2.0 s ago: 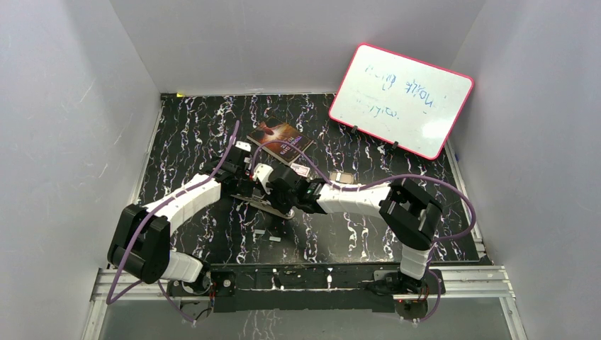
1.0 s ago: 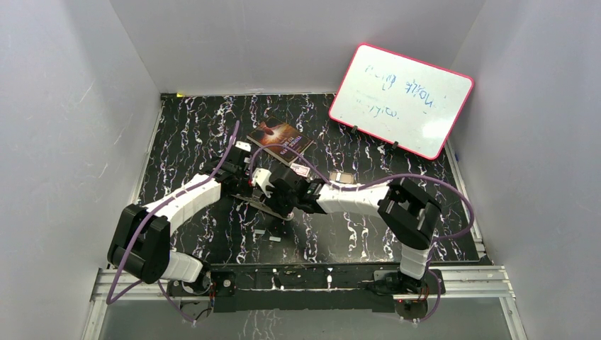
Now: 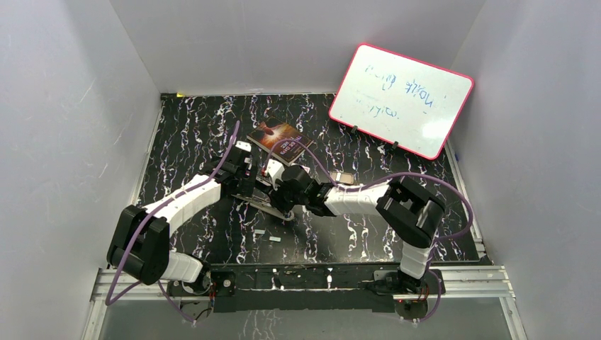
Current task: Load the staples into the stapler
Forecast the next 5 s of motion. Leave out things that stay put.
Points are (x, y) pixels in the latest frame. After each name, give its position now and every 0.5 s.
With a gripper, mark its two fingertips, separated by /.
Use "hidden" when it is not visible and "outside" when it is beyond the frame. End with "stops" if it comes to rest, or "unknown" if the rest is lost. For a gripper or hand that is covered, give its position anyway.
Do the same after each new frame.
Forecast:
silver staple strip: (275, 239) (275, 239) (275, 239) (275, 239) (275, 239) (275, 239) (275, 238) (274, 238) (275, 238) (274, 236) (271, 222)
right gripper: (269, 202)/(272, 197) (271, 203)/(274, 198) (276, 212)/(278, 206) (283, 233)/(284, 223) (283, 244)/(283, 232) (279, 245)/(280, 234) (278, 243)/(279, 235) (277, 240)/(278, 236) (278, 240)/(279, 236) (276, 238)/(277, 234) (273, 225)/(275, 220)

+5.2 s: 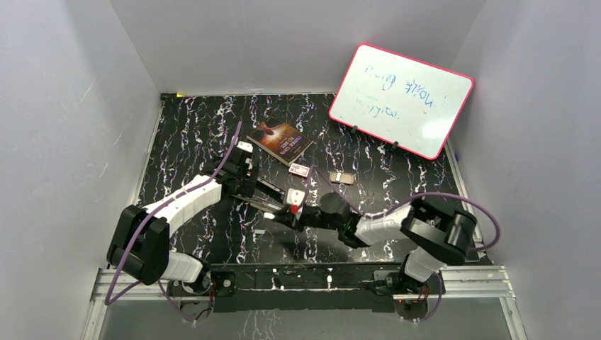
silver staple strip: (269, 216) (270, 181) stops
left gripper: (244, 197)/(250, 190) (244, 197)/(250, 190) (244, 197)/(250, 190) (247, 195)/(253, 188) (247, 186)/(255, 180) (246, 178)/(256, 174) (249, 180)/(258, 175) (253, 182)/(261, 177) stops
right gripper: (272, 219)/(274, 214) (272, 185)/(275, 180) stops

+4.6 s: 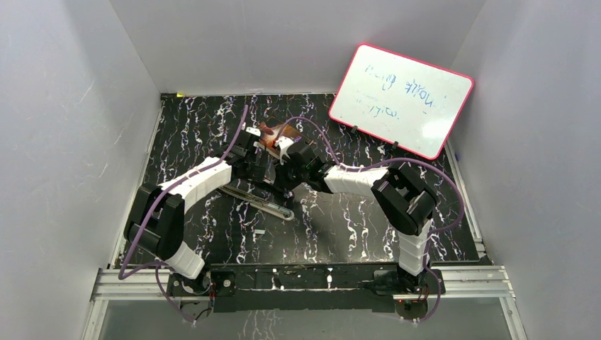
silver staple strip: (269, 182) (270, 183) (270, 184) (273, 182) (271, 182) (271, 183) (271, 183) (272, 183) (272, 182) (286, 185) (307, 192)
right gripper: (273, 187)/(276, 182) (274, 188)/(277, 183) (274, 188)/(277, 184) (276, 185)/(279, 181) (274, 184)/(277, 180) (274, 185)/(277, 181) (275, 186)/(278, 182) (275, 186)/(278, 182) (276, 186)/(279, 181) (287, 188)/(291, 184) (308, 196)/(311, 192)

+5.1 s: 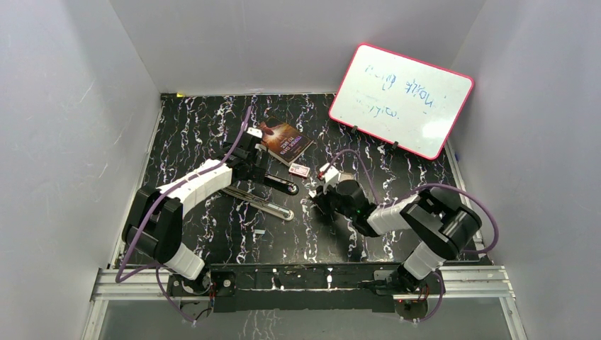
silver staple strip: (314, 194) (313, 200) (312, 201) (312, 201) (301, 176) (284, 172) (277, 174) stops
right gripper: (314, 199)/(317, 194) (314, 204)/(317, 199) (314, 205)/(317, 200) (313, 205)/(316, 200) (303, 180)/(306, 176) (286, 175)/(289, 170) (279, 177)/(282, 173) stops

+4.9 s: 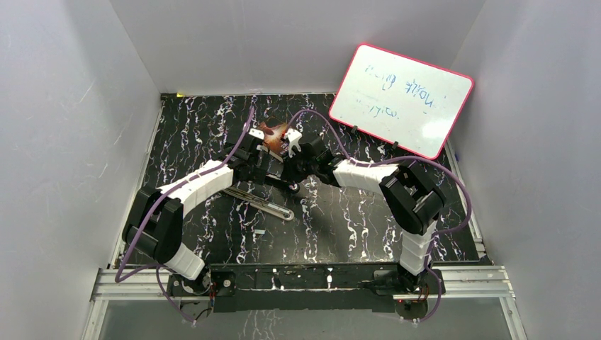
right gripper: (280, 180)/(283, 176) (280, 181)/(283, 176) (281, 181)/(284, 177) (281, 182)/(284, 177) (281, 182)/(284, 178) (281, 183)/(284, 178) (280, 190)/(284, 185) (282, 194)/(286, 190) (289, 189)/(292, 184) (285, 184)/(288, 179) (278, 186)/(281, 181)

